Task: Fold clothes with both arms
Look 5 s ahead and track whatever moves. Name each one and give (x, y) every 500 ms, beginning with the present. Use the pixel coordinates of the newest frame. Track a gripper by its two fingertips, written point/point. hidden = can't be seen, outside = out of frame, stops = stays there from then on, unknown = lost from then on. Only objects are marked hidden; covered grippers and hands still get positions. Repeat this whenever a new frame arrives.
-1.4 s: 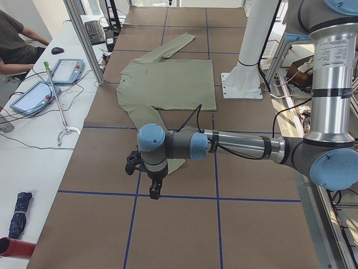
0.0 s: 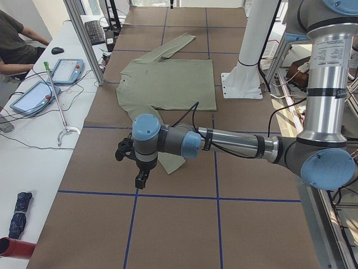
robot's left gripper: (142, 186)/(151, 167) (143, 183)/(152, 165) (142, 178)/(151, 160) (142, 175)/(151, 157) (142, 173)/(151, 156) (141, 171)/(151, 154) (141, 169)/(151, 152) stops
robot's right gripper: (172, 10)/(172, 6) (181, 17)/(181, 14) (185, 28)/(185, 23) (187, 33)/(186, 28) (187, 36)/(186, 31) (188, 37)/(187, 32) (189, 37)/(188, 32) (189, 37)/(189, 35) (189, 36)/(189, 36) (189, 37)/(189, 36) (190, 37)/(189, 33)

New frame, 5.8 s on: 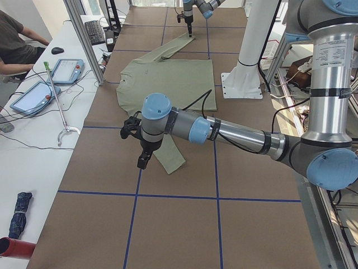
robot's right gripper: (191, 38)/(190, 33) (190, 38)/(190, 35) (190, 37)/(190, 37) (185, 37)/(185, 37) (168, 36)/(168, 36) (147, 40)/(148, 40) (138, 47)/(138, 47) (152, 71)/(152, 71) (162, 85)/(162, 85) (159, 88)/(159, 88) (156, 90)/(154, 87)

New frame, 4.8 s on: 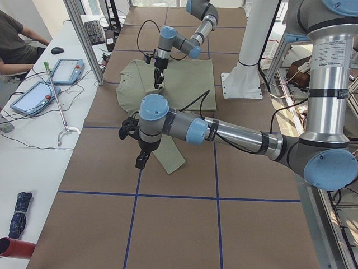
robot's left gripper: (142, 166)/(151, 149) (142, 168)/(151, 150) (140, 164)/(148, 146) (140, 163)/(148, 146) (146, 150)/(151, 134) (157, 153)/(158, 137) (174, 165)/(173, 150) (175, 170)/(173, 156) (174, 173)/(172, 159) stops
robot's right gripper: (156, 89)/(155, 88) (155, 89)/(153, 84) (152, 86)/(151, 79) (151, 88)/(150, 80) (145, 77)/(145, 70) (145, 52)/(146, 44) (155, 32)/(155, 26) (160, 30)/(160, 24) stops

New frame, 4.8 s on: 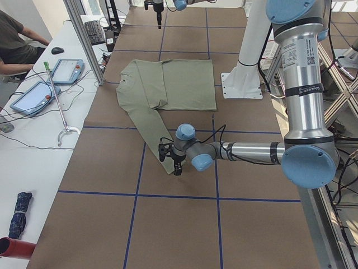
robot's left gripper: (175, 174)/(174, 159) (176, 174)/(174, 159) (176, 173)/(174, 160) (175, 171)/(175, 163) (176, 172)/(175, 161) (177, 175)/(176, 161) (177, 173)/(176, 162) (177, 170)/(176, 163) (176, 158)/(176, 158) (173, 144)/(173, 144) (153, 115)/(153, 114)

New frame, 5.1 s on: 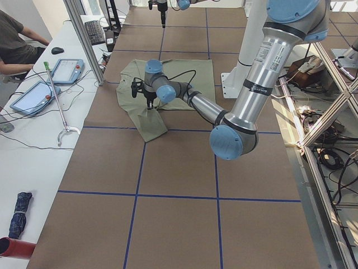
robot's left gripper: (149, 109)/(149, 108) (140, 73)/(139, 72) (152, 49)/(152, 49) (157, 53)/(157, 52) (162, 51)/(162, 50) (165, 46)/(165, 41) (165, 59)/(165, 47) (167, 75)/(169, 63) (171, 84)/(173, 72) (173, 86)/(176, 74) (175, 86)/(178, 74)
robot's right gripper: (164, 29)/(164, 23) (166, 27)/(166, 21) (167, 25)/(168, 19) (167, 25)/(168, 19) (167, 25)/(167, 20) (166, 26)/(167, 20) (167, 26)/(167, 20) (173, 32)/(174, 26) (187, 46)/(188, 41) (201, 59)/(202, 53) (206, 64)/(208, 58)

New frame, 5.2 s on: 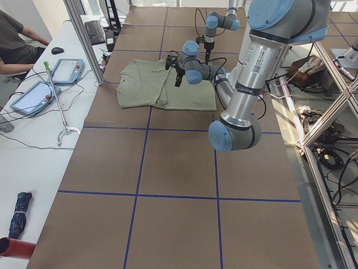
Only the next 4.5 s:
robot's left gripper: (176, 86)/(178, 74) (176, 86)/(179, 74) (176, 86)/(179, 74) (176, 86)/(179, 75) (176, 86)/(179, 74) (176, 86)/(179, 74) (176, 86)/(179, 75) (177, 87)/(179, 75) (194, 93)/(194, 82) (210, 104)/(208, 93)
robot's right gripper: (206, 65)/(208, 59) (206, 64)/(208, 58) (207, 64)/(208, 59) (208, 64)/(208, 61) (208, 64)/(209, 60) (209, 64)/(209, 60) (209, 63)/(210, 62) (210, 61)/(210, 61) (207, 59)/(207, 59) (205, 57)/(205, 57)

